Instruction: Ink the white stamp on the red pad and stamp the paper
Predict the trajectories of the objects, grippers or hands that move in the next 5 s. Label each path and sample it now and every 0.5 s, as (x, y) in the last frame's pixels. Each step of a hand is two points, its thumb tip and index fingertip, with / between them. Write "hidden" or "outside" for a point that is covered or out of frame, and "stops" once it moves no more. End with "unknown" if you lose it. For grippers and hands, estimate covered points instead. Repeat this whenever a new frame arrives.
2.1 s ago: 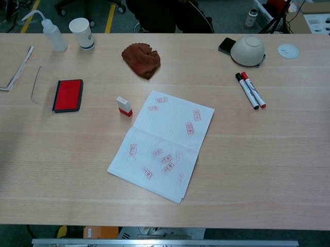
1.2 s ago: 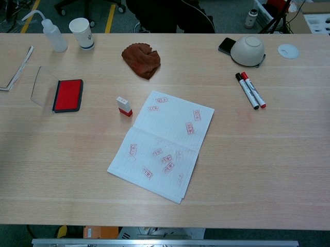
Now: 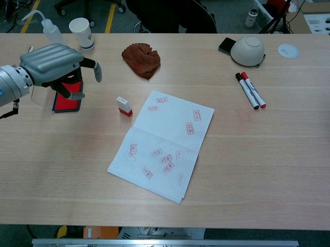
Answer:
white stamp with red base: (124, 107) (124, 107) (124, 107) (124, 107) (122, 109) (120, 112) (120, 112) (120, 112) (121, 111) (106, 99) (79, 90)
silver five-fingered robot hand: (84, 96)/(99, 81) (104, 103)/(119, 90) (116, 104)/(130, 93) (116, 109)/(131, 99) (110, 112)/(125, 103) (111, 114)/(124, 107) (113, 113)/(123, 107) (116, 112)/(123, 109) (117, 110)/(124, 108) (101, 98)/(108, 95) (74, 88)/(81, 86)

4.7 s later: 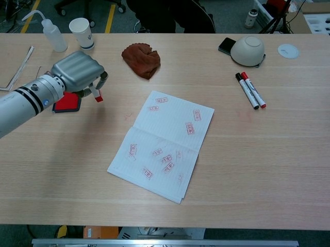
white stamp with red base: (95, 92) (68, 89) (68, 90) (68, 91) (72, 90) (95, 94) (128, 108) (145, 116) (147, 116) stops
silver five-fingered robot hand: (91, 91)/(97, 88) (63, 86)/(70, 84) (63, 89)/(70, 86) (64, 90)/(70, 87) (67, 89)/(73, 86) (90, 92)/(97, 90) (122, 106)/(130, 104) (139, 114)/(147, 112) (141, 116)/(149, 114) stops

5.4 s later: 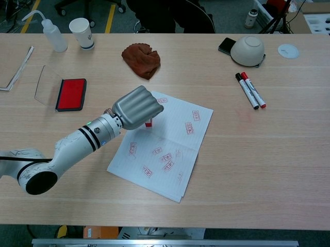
white stamp with red base: (148, 117) (139, 103) (117, 99) (123, 111) (136, 128) (134, 135) (134, 135) (135, 135) (131, 118) (116, 111) (99, 107)
silver five-fingered robot hand: (143, 117)/(151, 115) (134, 102)/(141, 99) (112, 98)/(119, 96) (118, 111)/(126, 108) (130, 127)/(139, 125) (129, 135)/(138, 132) (129, 135)/(138, 133) (130, 135)/(139, 133) (125, 117)/(133, 115) (110, 110)/(118, 107) (94, 107)/(101, 103)

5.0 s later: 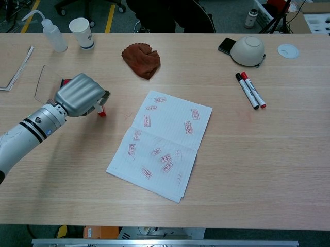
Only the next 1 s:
silver five-fingered robot hand: (94, 107)/(101, 103) (95, 106)/(109, 95) (67, 86)/(82, 64)

